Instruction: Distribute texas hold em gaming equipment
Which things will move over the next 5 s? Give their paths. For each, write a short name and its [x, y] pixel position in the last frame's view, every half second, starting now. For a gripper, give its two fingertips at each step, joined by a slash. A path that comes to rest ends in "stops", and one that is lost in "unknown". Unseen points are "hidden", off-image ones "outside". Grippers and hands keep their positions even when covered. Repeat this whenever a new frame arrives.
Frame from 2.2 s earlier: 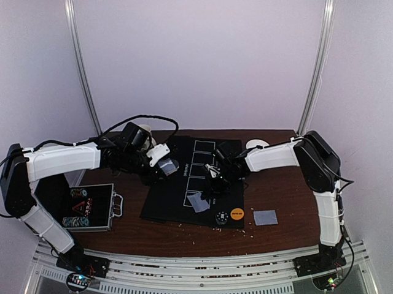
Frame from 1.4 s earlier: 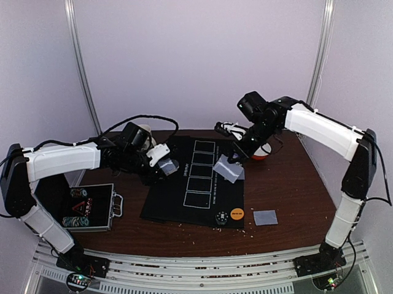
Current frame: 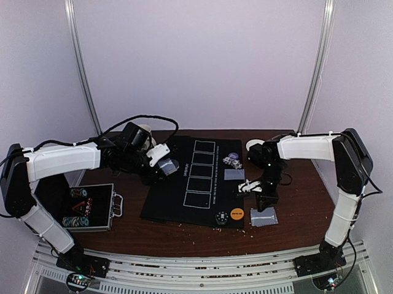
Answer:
blue-backed playing card: [167, 165] [167, 165] [167, 165] [167, 165] [167, 165] [167, 165] [167, 164] [173, 158] [212, 148] [229, 155] [232, 168]
right gripper: [260, 210]/[262, 211] [253, 203]/[257, 204] [229, 161]/[232, 164] [201, 136]/[203, 141] [171, 159]/[172, 165] [166, 163]/[171, 168] [170, 162]/[173, 164] [181, 156]/[182, 157] [218, 149]/[219, 151] [233, 157]/[234, 158] [234, 170]/[236, 172]

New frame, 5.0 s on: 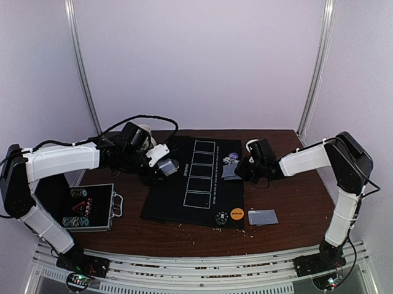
three of spades card: [167, 166] [167, 166] [167, 166] [167, 166] [167, 166] [169, 169] [180, 182] [191, 195] [196, 202] [194, 203] [193, 200]
right gripper: [235, 171]/[236, 173] [237, 173]/[239, 175] [214, 163]/[216, 166] [188, 150]/[189, 154] [174, 156]/[177, 161] [168, 164]/[173, 169] [183, 165]/[188, 170] [197, 167]/[203, 172] [201, 185]/[205, 189] [196, 199]/[199, 203] [197, 196]/[199, 198]

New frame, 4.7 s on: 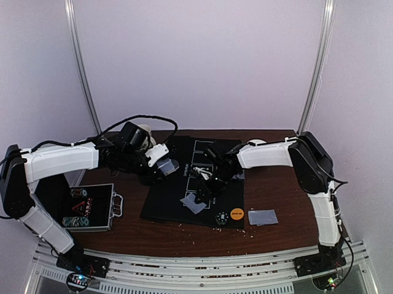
deck of blue-backed cards: [165, 166] [165, 165] [156, 157] [151, 154] [151, 154] [151, 154] [151, 154] [152, 155] [155, 156] [162, 164] [162, 164]
red diamonds card: [165, 165] [165, 165] [156, 157] [151, 153] [151, 153] [151, 153] [151, 153] [152, 154] [155, 155] [162, 164] [162, 164]
left gripper: [165, 162]/[163, 173] [164, 161]/[162, 172] [155, 153]/[153, 164] [151, 150]/[149, 161] [151, 149]/[149, 160] [151, 149]/[149, 160] [151, 149]/[149, 160] [152, 150]/[150, 161] [154, 152]/[152, 163] [160, 159]/[158, 171] [160, 159]/[158, 171]
right gripper: [195, 200]/[198, 203] [198, 194]/[200, 195] [213, 191]/[215, 193] [203, 207]/[206, 208] [196, 207]/[200, 208] [194, 206]/[200, 208] [193, 205]/[201, 207] [194, 178]/[201, 182] [196, 140]/[201, 145] [175, 156]/[178, 161] [160, 161]/[165, 166]

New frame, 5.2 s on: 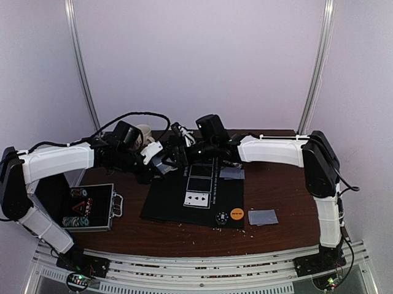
red diamonds card: [162, 164] [165, 161] [178, 151] [194, 159] hidden hidden [200, 186] stops
right gripper: [161, 160]/[164, 164] [168, 156]/[170, 158] [183, 147]/[184, 148] [198, 155]/[199, 156] [200, 173]/[202, 175] [199, 182]/[202, 184] [204, 177]/[210, 181] [204, 145]/[209, 151] [205, 161]/[209, 165] [206, 182]/[209, 184] [199, 172]/[201, 175]

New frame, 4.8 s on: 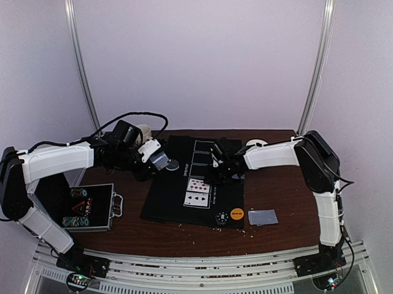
black clubs card: [159, 159] [160, 160] [160, 160] [160, 160] [161, 159] [178, 150] [211, 133] [207, 153] [198, 167] [201, 167] [202, 158]
right gripper: [204, 181]/[207, 183] [187, 152]/[189, 157] [170, 150]/[173, 156] [163, 156]/[166, 160] [165, 156]/[168, 158] [184, 146]/[185, 148] [217, 130]/[218, 132] [208, 151]/[210, 152] [199, 166]/[202, 167] [203, 165]/[205, 166] [207, 156]/[208, 158]

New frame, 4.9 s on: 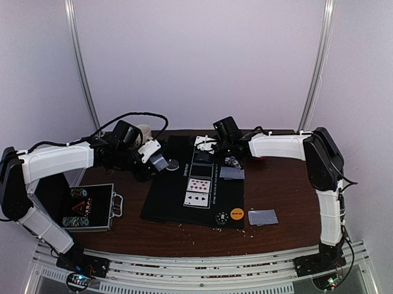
black clubs card: [203, 157] [199, 163] [193, 170] [192, 171] [192, 171] [191, 171] [190, 171] [189, 171] [186, 170] [187, 171] [205, 163]
right gripper: [208, 154]/[209, 156] [201, 162]/[203, 163] [199, 170]/[205, 174] [208, 160]/[215, 165] [207, 139]/[211, 146] [204, 144]/[207, 150] [201, 156]/[203, 162] [197, 169]/[199, 174] [193, 169]/[196, 176] [193, 171]/[195, 174] [211, 160]/[212, 162]

